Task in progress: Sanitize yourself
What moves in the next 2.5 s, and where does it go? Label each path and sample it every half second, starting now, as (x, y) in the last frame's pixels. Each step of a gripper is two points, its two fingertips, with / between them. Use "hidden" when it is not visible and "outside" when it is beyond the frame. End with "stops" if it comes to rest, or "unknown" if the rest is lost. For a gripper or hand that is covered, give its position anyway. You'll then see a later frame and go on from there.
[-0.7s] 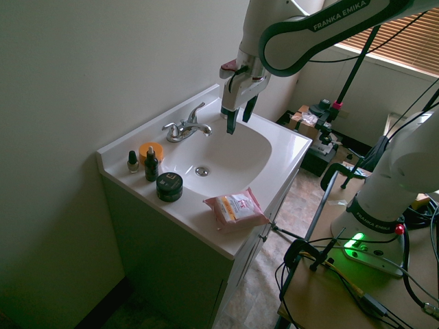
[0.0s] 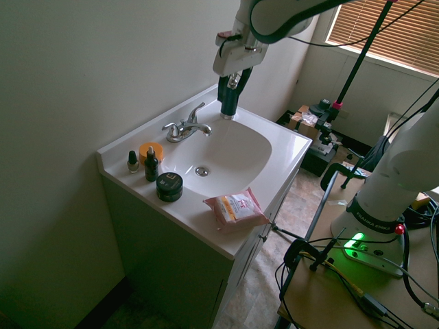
robot gripper: (221, 100)/(234, 97) (223, 86)/(233, 83) (225, 71)/(232, 70) (230, 66)/(234, 66) (234, 72)/(236, 72) (235, 75)/(237, 75)

